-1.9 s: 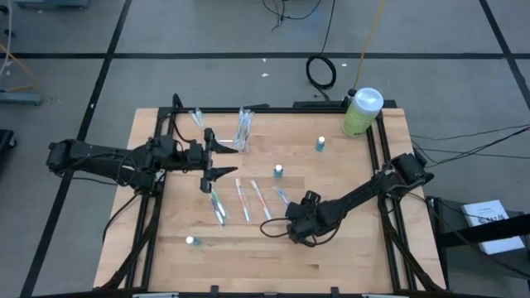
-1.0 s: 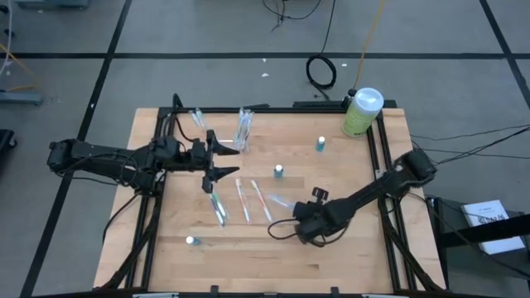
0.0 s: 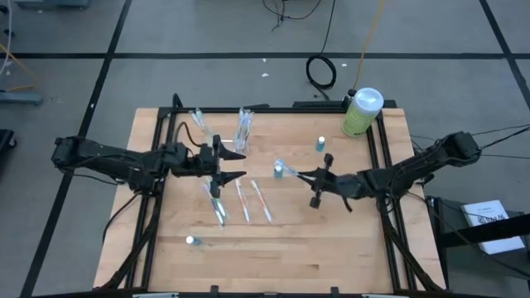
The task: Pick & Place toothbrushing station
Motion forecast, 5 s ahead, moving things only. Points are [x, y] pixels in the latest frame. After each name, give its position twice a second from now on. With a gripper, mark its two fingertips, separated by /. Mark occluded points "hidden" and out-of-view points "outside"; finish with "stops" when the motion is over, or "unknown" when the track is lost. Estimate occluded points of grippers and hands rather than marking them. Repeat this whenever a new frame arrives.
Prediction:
blue toothbrush: [292, 171] [288, 161] [286, 164] [286, 164] [286, 164] [286, 164] [265, 151] [223, 132] [205, 130] stops
robot's left gripper: [246, 156]/[246, 171] [246, 143]/[249, 157] [260, 144]/[263, 158] [273, 151]/[275, 165] [280, 151]/[282, 166] [280, 155]/[281, 160] [269, 143]/[269, 143] [217, 119]/[218, 119] [193, 113]/[193, 113] [193, 114]/[194, 114] [197, 116]/[197, 116]
robot's right gripper: [298, 175]/[298, 174] [292, 163]/[292, 162] [290, 166]/[290, 165] [290, 166]/[290, 165] [290, 167]/[290, 166] [290, 167]/[290, 166] [292, 170]/[293, 163] [301, 168]/[302, 159] stops

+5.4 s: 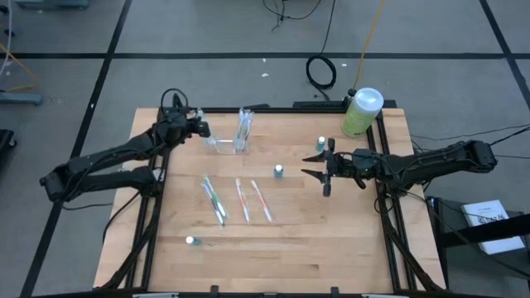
robot's left gripper: [200, 117]/[200, 118] [200, 117]/[204, 118] [193, 112]/[202, 113] [190, 110]/[199, 112] [208, 118]/[214, 125] [217, 138]/[221, 148] [219, 153]/[222, 163] stops
robot's right gripper: [301, 168]/[302, 160] [301, 168]/[302, 160] [301, 168]/[302, 160] [301, 168]/[302, 160] [302, 169]/[303, 161] [309, 159]/[312, 152] [312, 154]/[316, 146] [318, 152]/[322, 144] [323, 151]/[328, 145] stops

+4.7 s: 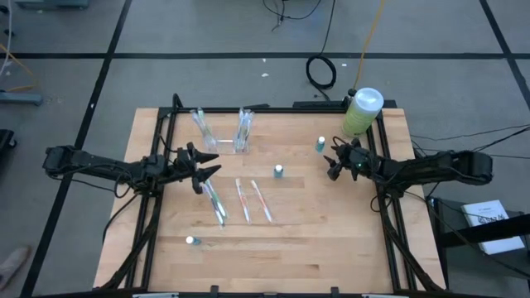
small teal bottle with white cap: [320, 144] [320, 144] [319, 145] [317, 147] [309, 153] [296, 169] [293, 171] [291, 173] [291, 174] hidden [291, 181]
robot's left gripper: [219, 156]/[221, 166] [219, 156]/[221, 166] [219, 156]/[221, 166] [219, 156]/[221, 166] [220, 154]/[222, 164] [257, 154]/[260, 165] [287, 168]/[289, 180] [293, 166]/[294, 177] [286, 170]/[286, 182] [288, 169]/[287, 180] [290, 178]/[289, 190]
robot's right gripper: [324, 156]/[330, 148] [320, 153]/[327, 145] [311, 151]/[317, 143] [312, 149]/[315, 145] [301, 154]/[302, 151] [286, 173]/[287, 170] [284, 177]/[284, 174] [285, 177]/[285, 174] [285, 178]/[285, 174] [285, 183]/[284, 180] [285, 188]/[285, 185]

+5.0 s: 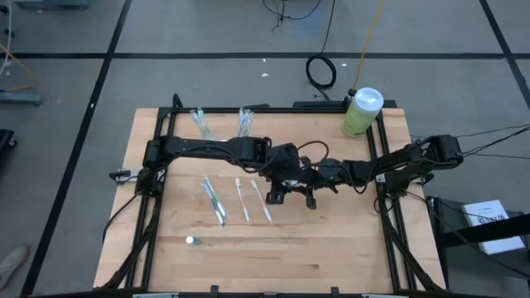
small teal bottle with white cap: [291, 181] [291, 179] [291, 177] [289, 177] [289, 176] [289, 176] [285, 173] [264, 155] [243, 137] [228, 132] [223, 133]
robot's left gripper: [290, 178]/[289, 190] [294, 172]/[292, 183] [299, 170]/[298, 182] [294, 166]/[294, 178] [293, 167]/[293, 179] [295, 170]/[294, 181] [294, 173]/[294, 178] [284, 159]/[284, 164] [246, 127]/[248, 131] [229, 121]/[231, 124] [219, 127]/[221, 128]
robot's right gripper: [285, 188]/[285, 185] [285, 188]/[285, 184] [284, 183]/[284, 179] [283, 182]/[283, 178] [281, 180]/[281, 176] [281, 180]/[281, 176] [281, 180]/[281, 176] [282, 181]/[282, 174] [287, 182]/[288, 172] [297, 175]/[298, 166] [297, 174]/[298, 164]

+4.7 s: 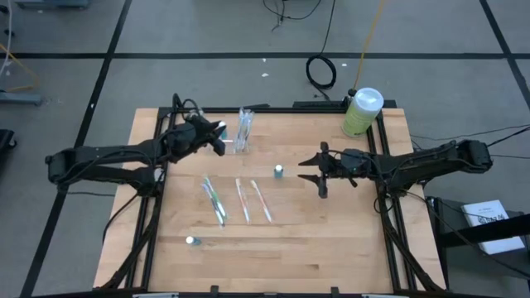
robot's left gripper: [222, 123]/[225, 125] [218, 128]/[221, 130] [224, 130]/[226, 132] [226, 132]/[228, 133] [225, 132]/[231, 136] [223, 126]/[231, 132] [222, 127]/[229, 134] [218, 133]/[226, 142] [219, 137]/[227, 145] stops
robot's right gripper: [297, 175]/[298, 165] [297, 173]/[298, 164] [297, 173]/[298, 164] [297, 173]/[298, 164] [297, 174]/[298, 164] [297, 174]/[298, 164] [295, 178]/[296, 168] [278, 208]/[279, 198] [267, 215]/[270, 206] [264, 215]/[267, 207] [262, 217]/[265, 209]

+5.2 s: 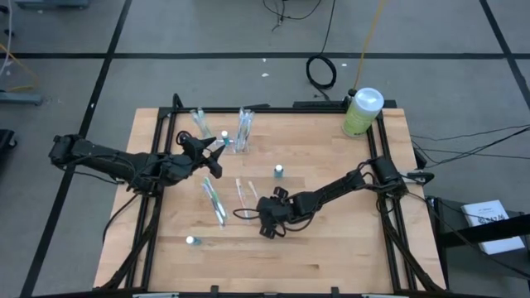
orange and white toothbrush: [259, 202] [261, 203] [271, 204] [272, 196] [273, 189] [273, 184] [271, 181] [253, 164] [219, 138] [207, 132] [205, 128]
orange and white toothbrush: [243, 200] [240, 199] [231, 208] stops
robot's left gripper: [217, 138]/[225, 145] [217, 138]/[225, 145] [217, 138]/[225, 145] [228, 147]/[233, 157] [250, 169]/[250, 183] [265, 174]/[264, 187] [265, 178]/[264, 184] [253, 161]/[253, 161] [217, 128]/[217, 128] [198, 117]/[199, 117] [194, 113]/[194, 113]
robot's right gripper: [266, 216]/[269, 208] [282, 209]/[283, 206] [280, 206]/[280, 206] [279, 188]/[279, 187] [279, 188]/[279, 187] [279, 184]/[279, 183] [279, 184]/[279, 183] [281, 193]/[282, 182] [296, 179]/[299, 165] [301, 171]/[305, 157] [301, 170]/[305, 157]

